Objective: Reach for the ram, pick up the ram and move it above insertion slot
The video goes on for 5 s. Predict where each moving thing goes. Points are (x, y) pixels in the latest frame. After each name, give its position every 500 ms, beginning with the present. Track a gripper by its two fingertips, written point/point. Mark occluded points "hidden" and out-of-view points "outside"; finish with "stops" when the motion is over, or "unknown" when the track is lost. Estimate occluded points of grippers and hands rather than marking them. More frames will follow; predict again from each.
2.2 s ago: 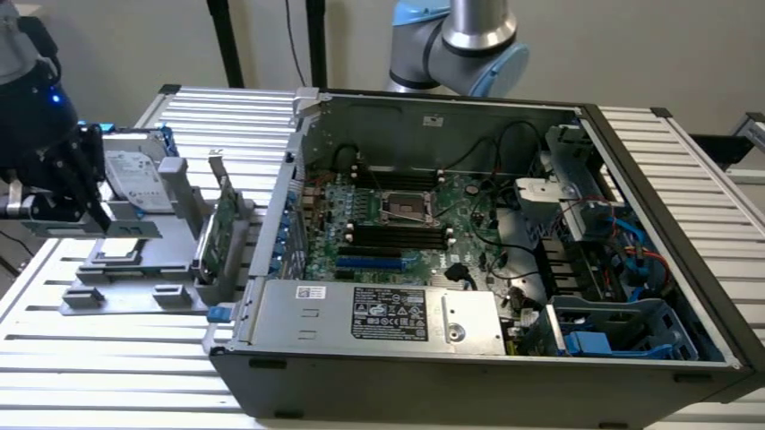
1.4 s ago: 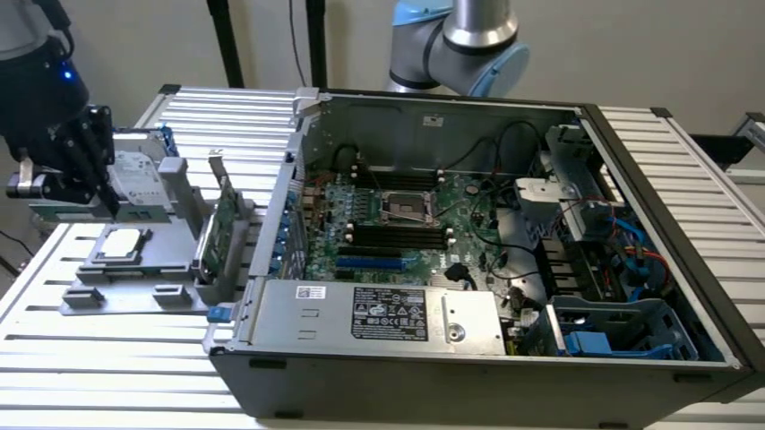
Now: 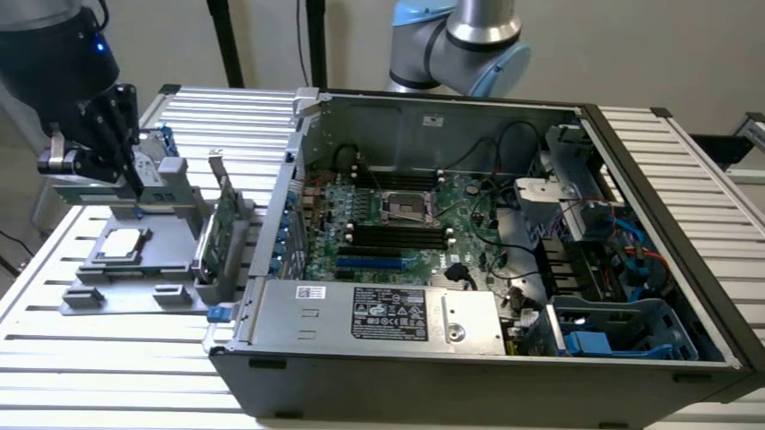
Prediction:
green RAM stick: (124, 195) (132, 187) (139, 178) (147, 170) (154, 162) (162, 154) (174, 150) (189, 147) (210, 146) (234, 145) (259, 143)
gripper: (149, 195)/(148, 197) (159, 187)/(158, 190) (168, 179)/(167, 182) (177, 170)/(176, 172) (184, 160)/(183, 162) (193, 151)/(192, 154) (207, 148)/(206, 150) (223, 145)/(222, 147) (245, 144)/(245, 147) (269, 144)/(269, 146) (290, 144)/(290, 146)

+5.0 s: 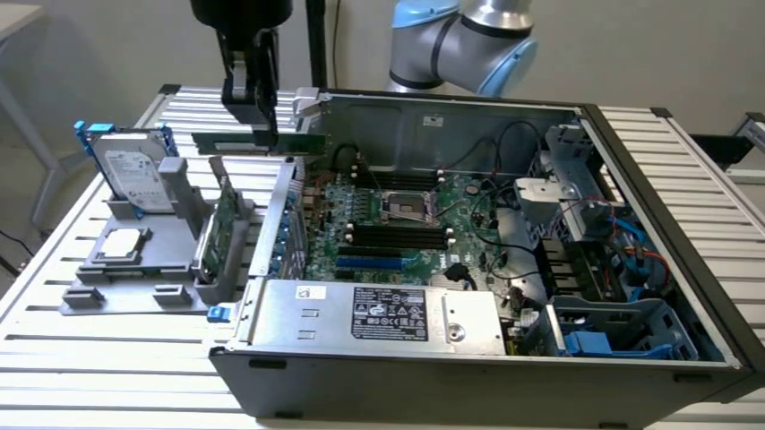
green RAM stick: (259, 143) (279, 142) (299, 140) (318, 138) (338, 137) (352, 136) (364, 136) (376, 135) (387, 135) (392, 134) (396, 133)
gripper: (290, 144)/(290, 146) (310, 143)/(310, 145) (328, 141)/(328, 143) (348, 139)/(348, 141) (367, 137)/(367, 139) (383, 136)/(383, 138) (397, 134)/(397, 136) (407, 133)/(408, 135) (413, 135)/(414, 137) stops

